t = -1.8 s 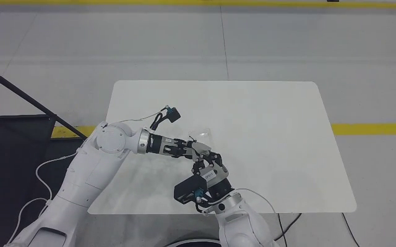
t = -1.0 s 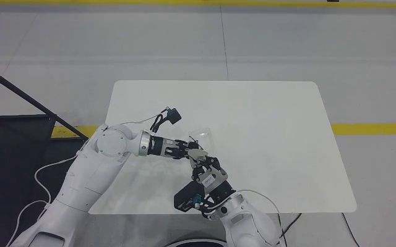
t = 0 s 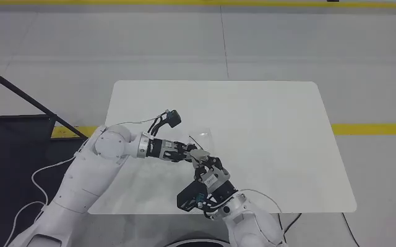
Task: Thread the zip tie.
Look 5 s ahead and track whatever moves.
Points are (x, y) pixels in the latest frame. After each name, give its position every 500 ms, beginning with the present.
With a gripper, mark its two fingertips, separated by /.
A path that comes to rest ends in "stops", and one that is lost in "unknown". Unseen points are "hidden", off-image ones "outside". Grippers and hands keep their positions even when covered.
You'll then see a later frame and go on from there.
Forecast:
robot's right gripper: (191, 149)/(192, 148) (196, 145)/(196, 145) (197, 142)/(197, 142) (200, 140)/(200, 140) (191, 144)/(192, 144) (197, 142)/(198, 142) (197, 145)/(197, 145) (195, 147)/(195, 147) (189, 154)/(190, 154) (188, 152)/(188, 152) (189, 150)/(189, 150)

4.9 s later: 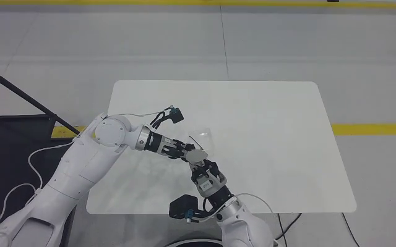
robot's right gripper: (188, 150)/(189, 150) (188, 150)/(189, 150) (183, 154)/(183, 153) (184, 155)/(185, 155) (186, 158)/(186, 158) (184, 162)/(184, 162) (184, 163)/(184, 162) (185, 155)/(185, 154) (195, 145)/(196, 145) (197, 141)/(197, 141) (197, 136)/(197, 136)

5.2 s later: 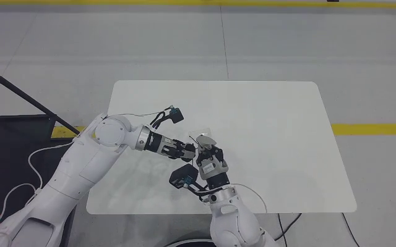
black zip tie: (192, 157) (192, 157) (192, 157) (192, 157) (193, 155) (194, 151) (194, 148) (195, 150) (196, 152) stops
robot's left gripper: (196, 155)/(196, 155) (196, 155)/(196, 155) (196, 155)/(196, 155) (196, 155)/(196, 155) (197, 154)/(197, 154) (198, 147)/(198, 148) (197, 143)/(197, 144) (198, 144)/(198, 144) (199, 147)/(199, 147) stops
robot's right gripper: (200, 134)/(200, 134) (197, 134)/(197, 134) (201, 131)/(201, 131) (194, 136)/(194, 136) (193, 141)/(193, 141) (190, 147)/(190, 146) (190, 149)/(190, 149) (191, 146)/(191, 146) (197, 140)/(197, 140) (192, 142)/(192, 141) (198, 137)/(198, 137)

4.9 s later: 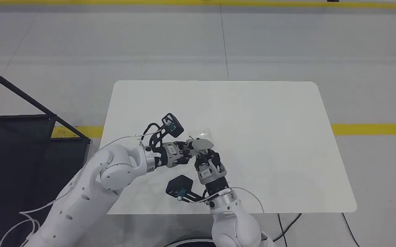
robot's left gripper: (200, 148)/(200, 148) (200, 149)/(200, 149) (200, 149)/(201, 150) (201, 151)/(201, 151) (202, 152)/(202, 152) (204, 155)/(204, 155) (205, 153)/(205, 154) (204, 154)/(204, 154) stops
robot's right gripper: (196, 138)/(197, 138) (200, 137)/(200, 137) (199, 137)/(199, 137) (200, 136)/(200, 136) (201, 135)/(201, 135) (201, 136)/(202, 136) (199, 138)/(200, 138) (201, 139)/(202, 139) (198, 142)/(198, 142) (196, 147)/(197, 147) (196, 154)/(196, 154)

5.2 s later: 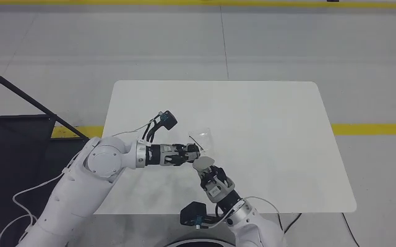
black zip tie: (199, 157) (199, 157) (199, 157) (199, 157) (199, 157) (199, 157) (198, 156) (197, 153) stops
robot's left gripper: (201, 154)/(201, 154) (201, 154)/(201, 154) (201, 154)/(201, 154) (201, 154)/(201, 154) (201, 154)/(201, 154) (201, 154)/(201, 154) (201, 153)/(201, 153) (199, 149)/(199, 149) (195, 146)/(195, 146) (194, 147)/(194, 148) (195, 151)/(195, 151)
robot's right gripper: (195, 158)/(195, 157) (199, 164)/(199, 163) (193, 158)/(193, 158) (193, 149)/(194, 149) (192, 147)/(192, 147) (192, 153)/(198, 148) (193, 155)/(200, 149) (194, 156)/(203, 149) (201, 166)/(224, 154) (201, 172)/(217, 159) (189, 161)/(199, 151)

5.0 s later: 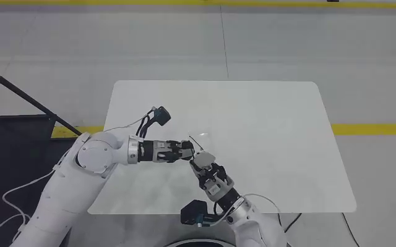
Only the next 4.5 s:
robot's right gripper: (189, 161)/(199, 151) (190, 159)/(196, 152) (192, 155)/(192, 155) (193, 155)/(193, 155) (193, 156)/(193, 156) (193, 157)/(193, 156) (194, 155)/(194, 155) stops

